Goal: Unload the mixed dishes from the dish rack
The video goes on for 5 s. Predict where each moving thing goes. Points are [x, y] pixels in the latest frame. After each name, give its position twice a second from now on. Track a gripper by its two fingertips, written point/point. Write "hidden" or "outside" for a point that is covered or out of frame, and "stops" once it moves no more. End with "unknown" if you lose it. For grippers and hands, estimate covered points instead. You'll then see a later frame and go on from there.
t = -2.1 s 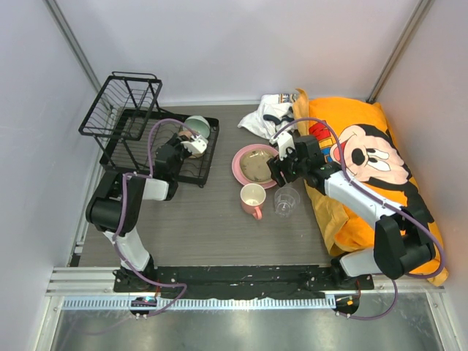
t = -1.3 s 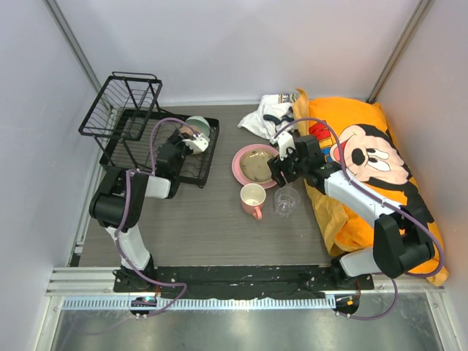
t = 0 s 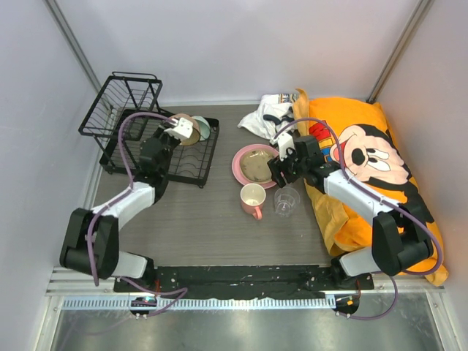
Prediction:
tan bowl with dark rim: [185, 129] [184, 142] [189, 175] [207, 202] [220, 219] [223, 224] stops
robot's left gripper: [165, 121]/[167, 122] [164, 132]/[166, 133] [176, 163]/[178, 165] [197, 189]/[199, 191] [213, 206]/[214, 208] [215, 211]/[216, 213] [215, 213]/[216, 214] [215, 208]/[219, 215] [213, 191]/[221, 205] [193, 145]/[206, 168] [186, 117]/[197, 140]
robot's right gripper: [273, 178]/[285, 167] [268, 165]/[281, 154] [270, 172]/[283, 162] [273, 173]/[286, 162] stops

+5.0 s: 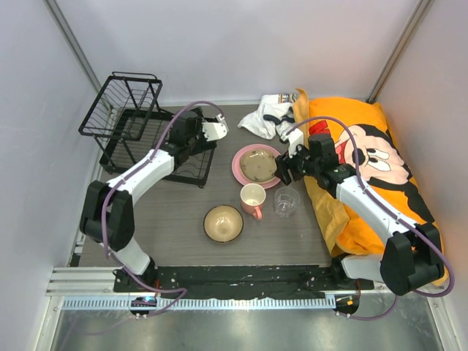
robot's left gripper: [186, 117]/[197, 140] [191, 112]/[198, 134] [195, 107]/[200, 126] [197, 113]/[199, 123] [194, 113]/[195, 113] [193, 112]/[193, 113] [194, 109]/[194, 110] [196, 113]/[197, 114] stops

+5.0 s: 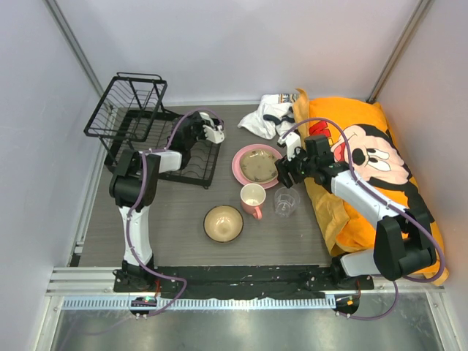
pale green bowl: [203, 124] [202, 114] [198, 113] [193, 119] [201, 157] [215, 195] [222, 214] [224, 222] stops
robot's left gripper: [198, 113]/[199, 114] [199, 104]/[199, 105] [190, 103]/[190, 104] [181, 103]/[182, 105] [188, 156]/[189, 157] [210, 192]/[211, 194] [215, 210]/[216, 211] [218, 215]/[219, 216] stops

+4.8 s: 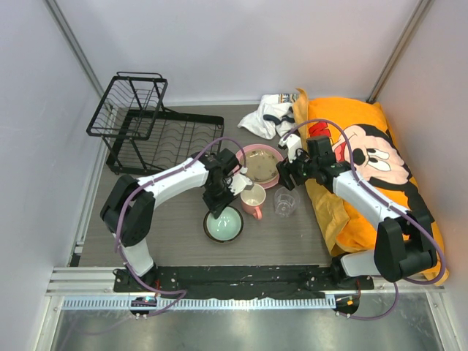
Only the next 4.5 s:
robot's left gripper: [217, 216]/[217, 217] [216, 215]/[218, 218] [215, 210]/[220, 217] [212, 205]/[217, 214] [209, 194]/[215, 205] [193, 164]/[210, 184] [161, 135]/[188, 147] [137, 115]/[168, 120] [132, 113]/[162, 116] [132, 111]/[163, 114]
robot's right gripper: [280, 181]/[291, 170] [280, 181]/[291, 170] [280, 182]/[291, 171] [280, 182]/[291, 171] [280, 182]/[291, 171] [283, 177]/[296, 167] [289, 156]/[313, 145] [313, 114]/[346, 110] [321, 115]/[354, 114] [322, 117]/[355, 116]

